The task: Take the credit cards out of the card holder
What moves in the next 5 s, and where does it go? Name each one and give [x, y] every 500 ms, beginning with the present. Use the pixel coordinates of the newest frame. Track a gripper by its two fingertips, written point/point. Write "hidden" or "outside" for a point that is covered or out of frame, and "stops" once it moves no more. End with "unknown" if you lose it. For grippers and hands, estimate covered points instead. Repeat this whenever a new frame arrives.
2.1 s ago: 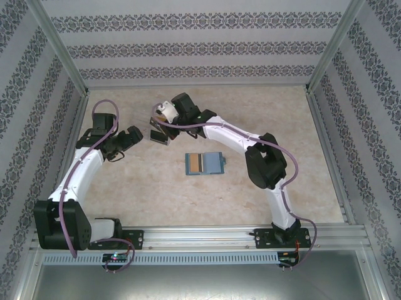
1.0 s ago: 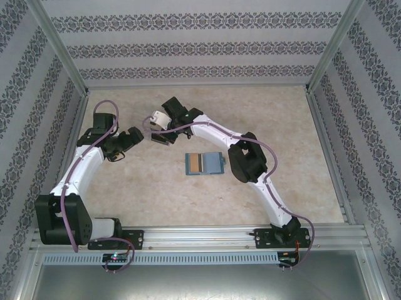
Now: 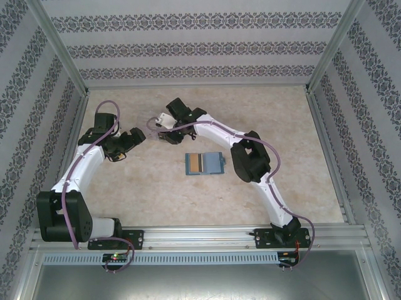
robot's left gripper: [125, 150]/[142, 138] [127, 150]/[143, 138] [137, 150]/[153, 139] [168, 151]/[182, 144] [190, 155]/[195, 153] [191, 157]/[194, 156] [192, 157]/[194, 156] [192, 157]/[193, 156] [192, 156]/[194, 155] [189, 157]/[191, 156] [190, 159]/[191, 158]
robot's right gripper: [169, 138]/[171, 134] [171, 132]/[177, 126] [196, 155]/[203, 155] [201, 153]/[205, 155] [201, 157]/[204, 158] [200, 157]/[203, 158] [199, 157]/[202, 158] [201, 157]/[201, 158] [203, 155]/[203, 155] [201, 157]/[204, 158] [199, 156]/[202, 157]

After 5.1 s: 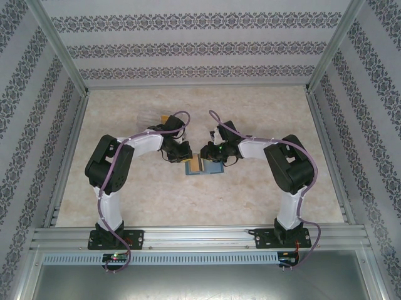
robot's right gripper: [200, 156]/[203, 157] [200, 157]/[202, 158] [200, 157]/[201, 158] [201, 157]/[201, 157] [202, 156]/[202, 156] [199, 165]/[203, 166] [202, 166]/[205, 167] [204, 165]/[204, 165] [208, 163]/[208, 163] [207, 163]/[208, 163] [204, 163]/[207, 164]

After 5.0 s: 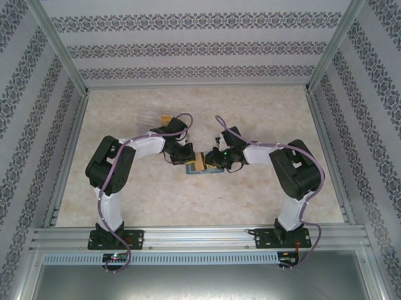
orange credit card: [200, 161] [200, 161] [209, 160] [204, 147] [199, 133] [191, 127] [181, 125] [172, 122] stops
robot's left gripper: [194, 161]/[195, 161] [194, 161]/[195, 160] [193, 159]/[201, 156] [184, 139]/[194, 131] [194, 132]/[197, 128] [192, 130]/[192, 129] [163, 128]/[163, 128] [168, 119]/[168, 119] [170, 124]/[170, 124] [171, 120]/[171, 120] [172, 119]/[172, 119]
robot's right gripper: [204, 163]/[207, 164] [205, 163]/[206, 164] [213, 161]/[213, 161] [205, 139]/[205, 139] [202, 133]/[202, 133] [203, 132]/[207, 135] [210, 136]/[221, 139] [212, 136]/[227, 138] stops

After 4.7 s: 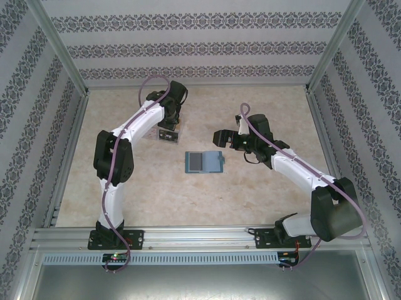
robot's left gripper: [172, 120]/[172, 120] [171, 119]/[171, 119] [170, 119]/[170, 119] [170, 124]/[172, 116] [164, 121]/[170, 110] [137, 146]/[152, 130] [144, 149]/[162, 137] [167, 152]/[180, 144] [188, 153]/[194, 149] [191, 154]/[197, 151] [191, 156]/[197, 152]
robot's right gripper: [214, 137]/[230, 139] [213, 138]/[229, 139] [211, 139]/[227, 140] [211, 139]/[227, 141] [210, 144]/[226, 145] [192, 161]/[205, 158] [195, 167]/[205, 165] [199, 166]/[205, 165] stops

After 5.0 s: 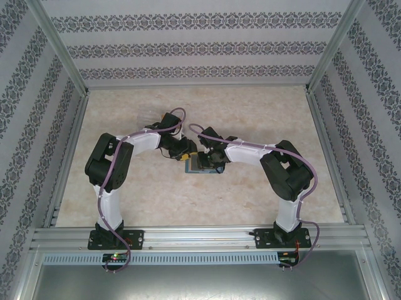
black credit card: [197, 162] [197, 162] [198, 162] [199, 161] [202, 161] [209, 158] [211, 160] stops
robot's left gripper: [191, 156]/[197, 152] [190, 156]/[197, 154] [192, 155]/[198, 153] [195, 156]/[198, 154] [199, 157]/[203, 155] [210, 157]/[216, 153] [201, 152]/[205, 150] [201, 155]/[206, 153] [201, 158]/[206, 156] [203, 158]/[206, 156] [204, 157]/[209, 155]
robot's right gripper: [200, 165]/[205, 165] [200, 165]/[205, 165] [201, 165]/[205, 165] [202, 165]/[207, 165] [201, 158]/[209, 158] [208, 155]/[215, 155] [212, 159]/[216, 159] [213, 157]/[217, 157] [215, 159]/[219, 160] stops

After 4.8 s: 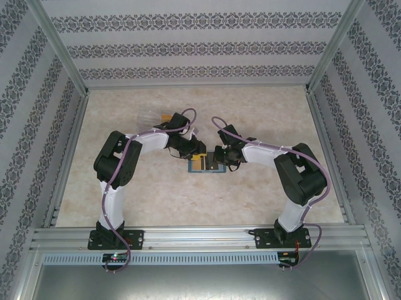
black credit card: [212, 161] [212, 161] [212, 160] [203, 155] [195, 139] [192, 127] [191, 119] [187, 120] [182, 127] [176, 131] [170, 132]
robot's left gripper: [203, 156]/[207, 154] [207, 157]/[210, 155] [207, 157]/[208, 156] [200, 152]/[200, 152] [187, 135]/[187, 135] [189, 119]/[189, 119] [184, 115]/[184, 115] [175, 121]/[179, 115] [139, 133]/[154, 118] [120, 138]/[137, 125] [119, 144]/[136, 131]
robot's right gripper: [216, 159]/[219, 160] [216, 159]/[218, 160] [216, 159]/[218, 160] [216, 159]/[218, 160] [204, 141]/[214, 144] [194, 122]/[201, 129] [194, 116]/[196, 120] [196, 119]/[196, 119] [196, 124]/[196, 124] [174, 129]/[174, 129] [168, 129]/[169, 129]

